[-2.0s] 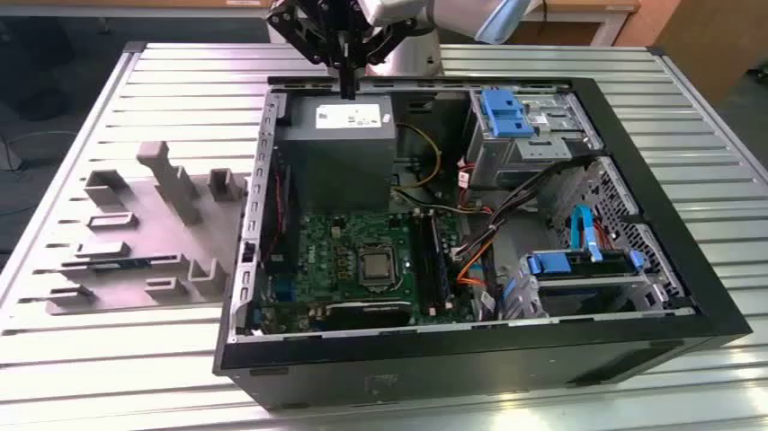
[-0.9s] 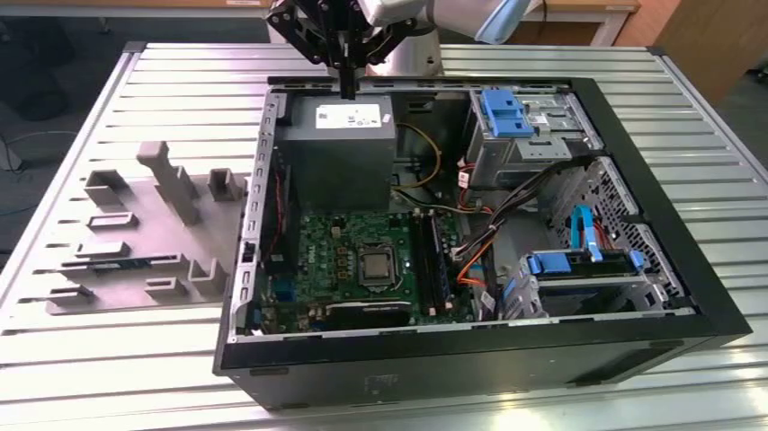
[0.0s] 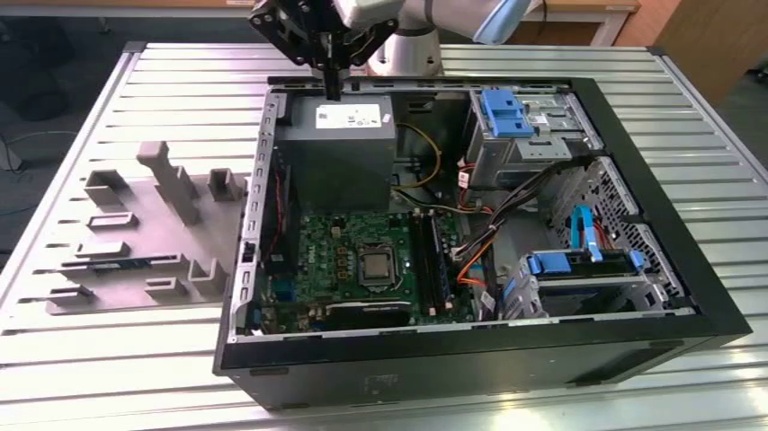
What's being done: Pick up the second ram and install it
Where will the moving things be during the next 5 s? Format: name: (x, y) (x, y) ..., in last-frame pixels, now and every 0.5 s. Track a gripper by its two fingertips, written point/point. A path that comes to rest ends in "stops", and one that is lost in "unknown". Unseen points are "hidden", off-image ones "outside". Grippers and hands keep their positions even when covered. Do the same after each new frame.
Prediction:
gripper: (335, 116)/(334, 116) (314, 118)/(313, 118) (293, 121)/(292, 121) (272, 123)/(272, 123) (253, 127)/(252, 127) (234, 133)/(233, 133) (220, 143)/(219, 143) (205, 154)/(205, 154) (190, 164)/(189, 164) (174, 173)/(173, 173) (158, 182)/(158, 182)

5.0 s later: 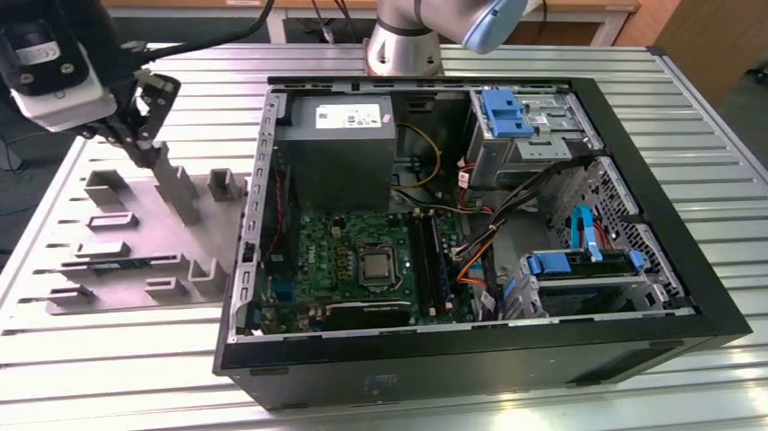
gripper: (158, 182)/(158, 182) (148, 188)/(148, 188) (137, 194)/(136, 194) (129, 199)/(128, 199) (125, 205)/(124, 205) stops

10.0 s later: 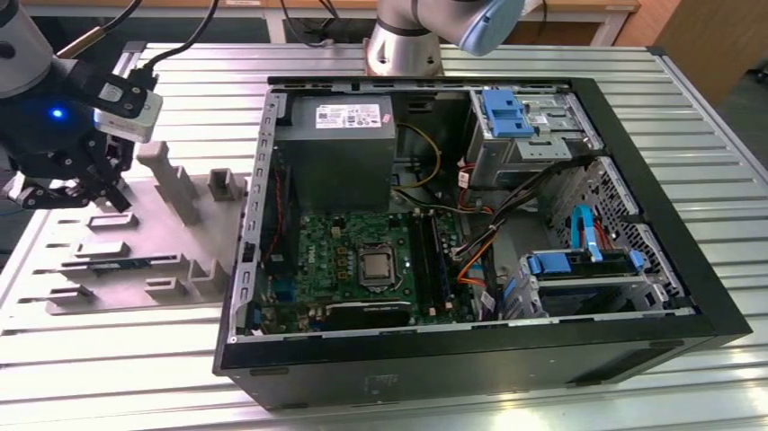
gripper: (130, 222)/(129, 223) (130, 224)/(130, 225) (131, 226)/(131, 227) (132, 229)/(131, 229) (132, 231)/(132, 231) (133, 233)/(133, 233) (133, 234)/(133, 235) (131, 236)/(131, 236) (126, 240)/(126, 240) (125, 248)/(125, 248) (122, 255)/(122, 255)

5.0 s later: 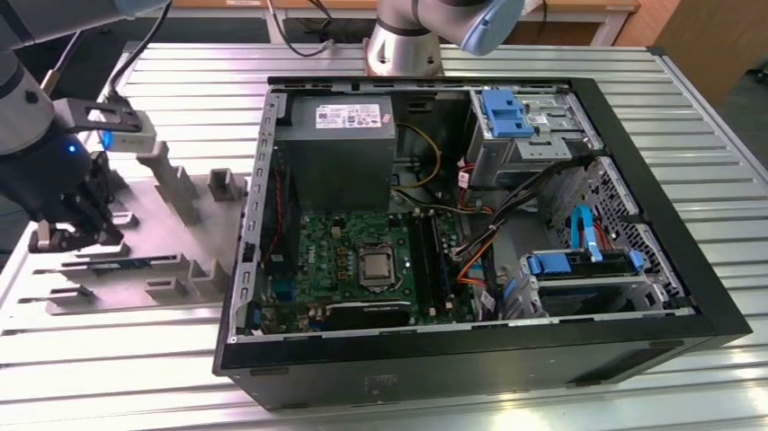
gripper: (122, 255)/(122, 255) (117, 260)/(117, 260) (116, 265)/(116, 266) (117, 269)/(117, 269) (117, 269)/(117, 270) (119, 265)/(116, 275) (120, 264)/(115, 278) stops

